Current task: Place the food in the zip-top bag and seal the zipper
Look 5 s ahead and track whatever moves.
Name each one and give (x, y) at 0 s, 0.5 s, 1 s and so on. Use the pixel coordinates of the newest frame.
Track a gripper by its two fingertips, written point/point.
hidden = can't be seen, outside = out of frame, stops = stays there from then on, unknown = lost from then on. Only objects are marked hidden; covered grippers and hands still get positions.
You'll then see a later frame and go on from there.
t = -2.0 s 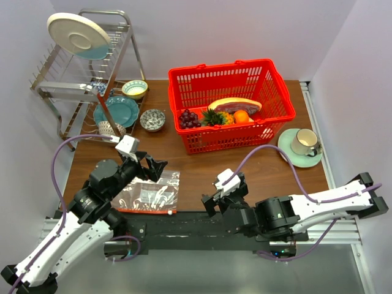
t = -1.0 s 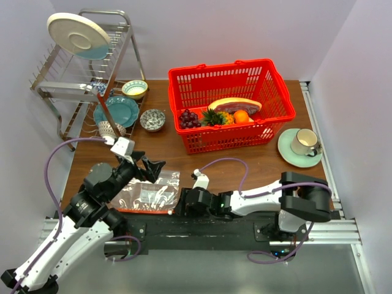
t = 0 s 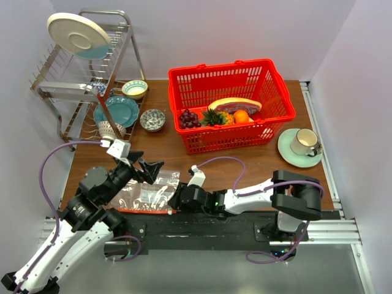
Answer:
clear zip-top bag with orange zipper: (146, 192) (145, 191) (146, 191) (167, 187) (173, 191) (176, 192) (176, 192) (176, 192) (176, 191) (186, 176) (198, 169)
robot's left gripper: (143, 152)/(162, 161) (143, 152)/(162, 161) (146, 153)/(165, 162) (167, 158)/(180, 172) (187, 160)/(197, 179) (173, 155)/(187, 173) (171, 158)/(185, 176) (170, 158)/(184, 176) (171, 159)/(185, 177) (187, 169)/(196, 190) (206, 167)/(215, 192)
robot's right gripper: (169, 202)/(176, 203) (169, 202)/(177, 203) (175, 196)/(175, 196) (199, 175)/(199, 175) (214, 169)/(215, 169) (213, 183)/(225, 183) (204, 190)/(213, 190) (205, 193)/(214, 193) (205, 194)/(205, 194) (204, 171)/(204, 171) (216, 167)/(216, 167)

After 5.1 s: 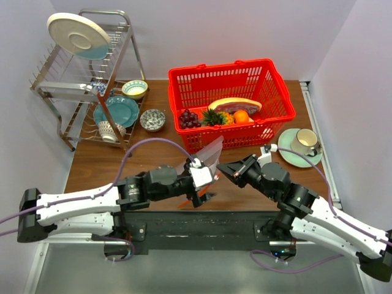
clear zip-top bag with orange zipper: (199, 168) (202, 165) (205, 161) (206, 174) (213, 192) (214, 195) (214, 195) (215, 195) (217, 197) (214, 198) (213, 199)
robot's left gripper: (208, 168)/(216, 192) (205, 159)/(219, 179) (204, 165)/(214, 178) (207, 175)/(207, 175) (200, 186)/(200, 186) (199, 194)/(199, 194) (199, 191)/(199, 194) (197, 178)/(201, 198) (206, 178)/(209, 196) (205, 185)/(205, 187) (208, 187)/(209, 189)
robot's right gripper: (217, 166)/(217, 166) (219, 165)/(219, 165) (219, 165)/(219, 165) (220, 165)/(223, 168) (221, 172)/(236, 160) (213, 194)/(217, 173) (206, 188)/(206, 188) (209, 188)/(209, 188) (209, 189)/(209, 189) (209, 189)/(209, 189) (211, 195)/(210, 188)

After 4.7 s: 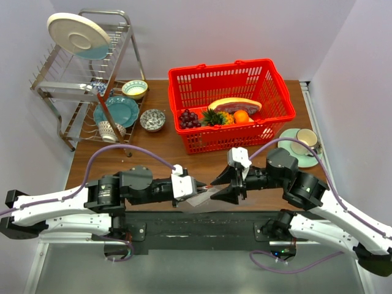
clear zip-top bag with orange zipper: (212, 198) (214, 200) (221, 188) (224, 178) (225, 168) (215, 177) (207, 194) (204, 204) stops
robot's left gripper: (206, 186)/(207, 188) (209, 187)/(209, 189) (207, 186)/(207, 188) (201, 185)/(202, 187) (194, 175)/(202, 195) (191, 166)/(202, 186) (193, 169)/(202, 188) (196, 174)/(204, 193) (197, 175)/(204, 195) (194, 174)/(201, 193) (187, 180)/(193, 202)
robot's right gripper: (210, 196)/(210, 184) (209, 192)/(209, 191) (224, 173)/(224, 173) (268, 146)/(268, 146) (254, 151)/(254, 151) (220, 175)/(220, 175) (219, 186)/(219, 186) (218, 186)/(218, 186) (217, 186)/(217, 186) (217, 187)/(217, 187) (220, 187)/(220, 187)

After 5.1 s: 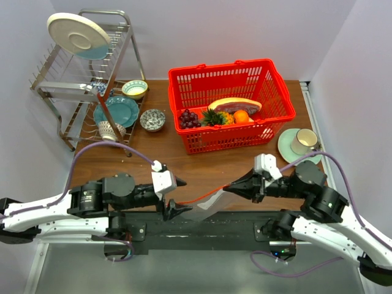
clear zip-top bag with orange zipper: (205, 203) (213, 192) (210, 179) (209, 171) (213, 177) (217, 184) (219, 188) stops
robot's left gripper: (187, 184)/(193, 206) (201, 198)/(201, 198) (181, 174)/(181, 174) (181, 176)/(181, 176) (191, 178)/(191, 178) (198, 179)/(204, 183) (190, 172)/(202, 179) (175, 168)/(188, 172) (162, 168)/(175, 172) stops
robot's right gripper: (222, 187)/(222, 187) (229, 178)/(230, 176) (208, 175)/(219, 164) (222, 161)/(235, 159) (210, 174)/(219, 172) (204, 173)/(215, 171) (216, 181)/(228, 180) (207, 181)/(219, 181) (200, 178)/(211, 177) (199, 179)/(212, 178) (199, 177)/(207, 177)

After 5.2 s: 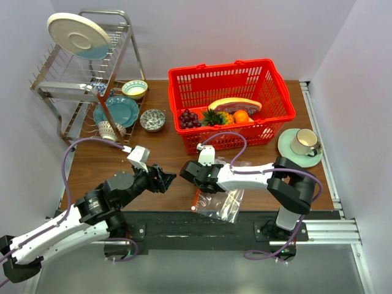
clear zip-top bag with orange zipper: (221, 189) (223, 190) (228, 188) (230, 187) (230, 187) (229, 187) (228, 185) (228, 185) stops
robot's left gripper: (162, 169)/(175, 174) (162, 170)/(175, 175) (163, 170)/(176, 175) (174, 177)/(186, 183) (177, 177)/(189, 182) (176, 177)/(187, 182) (176, 177)/(188, 182) (176, 177)/(188, 182) (177, 178)/(189, 183) stops
robot's right gripper: (201, 177)/(206, 177) (204, 178)/(207, 178) (208, 178)/(208, 178) (215, 179)/(215, 179) (203, 177)/(221, 177) (207, 180)/(221, 180) (209, 179)/(218, 180) (211, 179)/(215, 179) (206, 178)/(215, 179) stops

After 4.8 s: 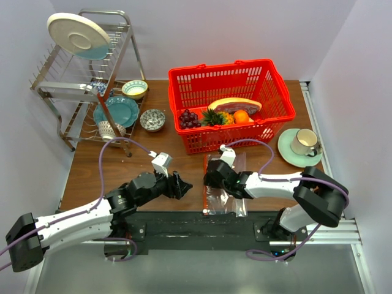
clear zip-top bag with orange zipper: (225, 184) (225, 184) (224, 184) (223, 186) (228, 189) (221, 179) (209, 184) (202, 188) stops
robot's left gripper: (180, 179)/(191, 184) (180, 179)/(191, 184) (180, 179)/(191, 184) (183, 185)/(195, 191) (187, 184)/(198, 189) (184, 175)/(194, 182) (190, 172)/(199, 180) (193, 169)/(200, 178) (198, 173)/(198, 173) stops
robot's right gripper: (205, 178)/(214, 179) (207, 178)/(213, 179) (209, 179)/(210, 179) (210, 180)/(210, 180) (214, 181)/(214, 181) (213, 176)/(213, 176) (203, 180)/(203, 180) (201, 182)/(201, 182) (200, 184)/(200, 184) (208, 181)/(208, 181) (204, 184)/(209, 181)

